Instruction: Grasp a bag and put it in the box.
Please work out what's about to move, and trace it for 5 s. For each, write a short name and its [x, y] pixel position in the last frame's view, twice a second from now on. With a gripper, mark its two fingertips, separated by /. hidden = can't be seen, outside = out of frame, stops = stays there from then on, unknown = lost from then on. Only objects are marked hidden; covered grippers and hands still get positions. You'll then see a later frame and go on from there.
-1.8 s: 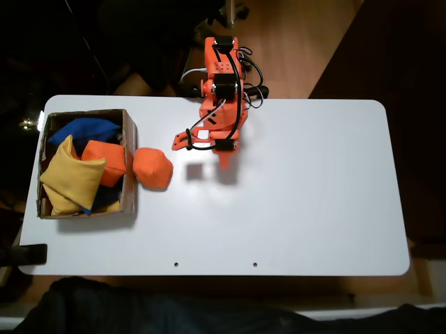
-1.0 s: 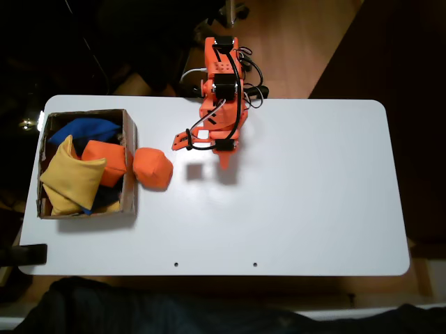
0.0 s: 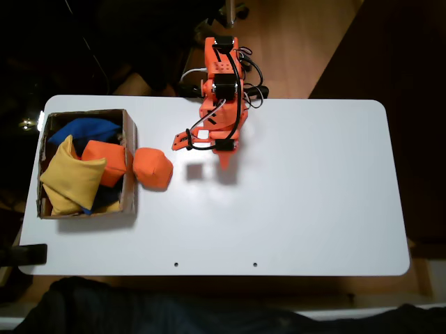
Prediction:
gripper: [225, 168]/[225, 168] [225, 168]/[225, 168] [225, 168]/[225, 168] [225, 168]/[225, 168] [227, 168]/[227, 170] [225, 170]/[225, 171] [221, 170]/[221, 172] [210, 173]/[209, 175] [190, 176]/[188, 178] [173, 169]/[171, 170] [172, 157]/[157, 161]

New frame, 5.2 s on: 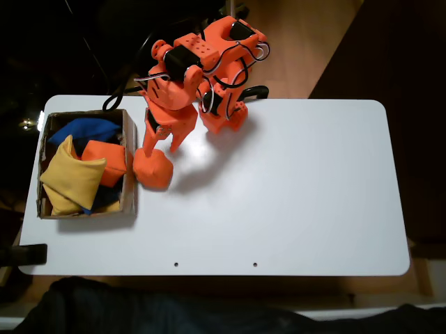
gripper: [171, 154]/[152, 158] [169, 150]/[143, 154] [167, 153]/[139, 157] [169, 153]/[140, 159] [166, 155]/[138, 162] [165, 159]/[137, 167] [165, 159]/[137, 169] [167, 157]/[138, 170] [166, 157]/[138, 171] [165, 159]/[145, 169] [167, 159]/[151, 167]

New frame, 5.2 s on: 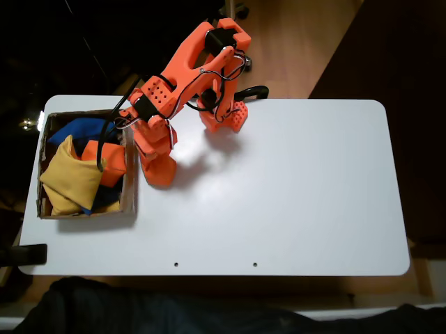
orange bean bag: [158, 166] [153, 162] [148, 159] [136, 153] [112, 143] [83, 135] [46, 122] [29, 110] [28, 111] [40, 119] [54, 128]
gripper: [167, 158]/[155, 165] [172, 157]/[159, 164] [165, 153]/[151, 160] [146, 144]/[129, 149] [127, 137]/[106, 139] [101, 127]/[77, 126] [63, 116]/[37, 111] [39, 102]/[13, 95] [38, 104]/[13, 98] [54, 117]/[33, 115] [66, 128]/[46, 127]

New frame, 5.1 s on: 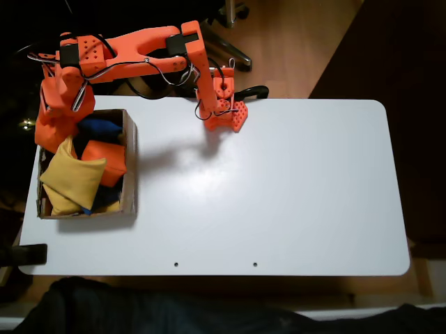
gripper: [68, 128]/[47, 128] [84, 130]/[48, 132] [81, 128]/[39, 129] [83, 127]/[30, 126] [96, 127]/[30, 120] [138, 137]/[81, 132] [184, 152]/[146, 156] [211, 165]/[188, 175] [223, 178]/[216, 185] [223, 181]/[223, 181] [224, 180]/[224, 180]

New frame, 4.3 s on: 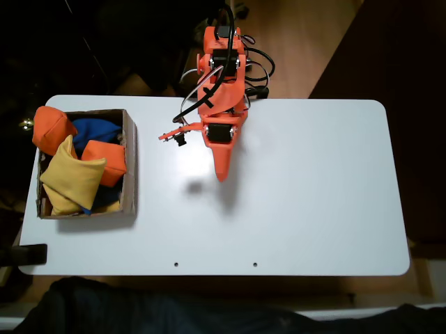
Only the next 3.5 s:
gripper: [224, 180]/[222, 182] [223, 181]/[223, 181] [227, 179]/[227, 179] [229, 176]/[229, 176] [228, 168]/[228, 168] stops

